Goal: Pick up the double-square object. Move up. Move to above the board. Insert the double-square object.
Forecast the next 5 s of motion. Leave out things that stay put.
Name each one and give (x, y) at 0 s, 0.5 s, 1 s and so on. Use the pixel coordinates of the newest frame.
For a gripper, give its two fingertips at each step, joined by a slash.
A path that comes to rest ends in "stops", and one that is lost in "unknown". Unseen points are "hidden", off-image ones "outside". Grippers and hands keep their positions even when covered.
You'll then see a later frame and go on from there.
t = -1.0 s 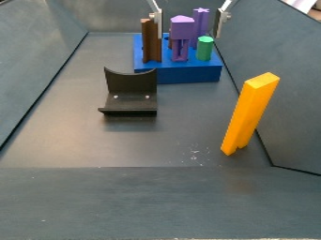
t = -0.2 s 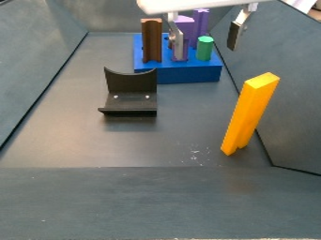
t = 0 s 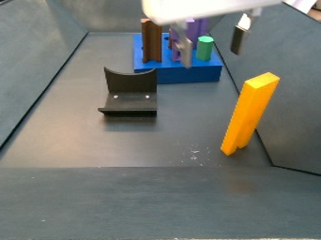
yellow double-square block: (250, 113) (250, 113) (250, 113) (250, 113) (250, 113) (251, 112) (257, 112) (263, 106) (270, 94) (282, 75) (297, 54)
gripper: (190, 64)/(232, 54) (221, 80)/(260, 67) (233, 89)/(272, 74) (234, 104)/(270, 85) (234, 110)/(269, 91) (246, 105)/(261, 96) (251, 105)/(267, 96) (255, 107)/(271, 98) (263, 88)/(280, 80) (283, 65)/(302, 57) (308, 28)/outside

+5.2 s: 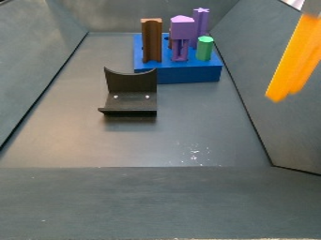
yellow double-square block: (302, 46) (267, 31) (233, 16) (198, 1) (184, 1) (170, 1) (159, 1) (153, 4) (155, 13) (153, 21) (151, 25)
gripper: (319, 7)/outside outside outside outside outside outside outside outside outside (144, 2)/(159, 2) (144, 5)/(158, 5)

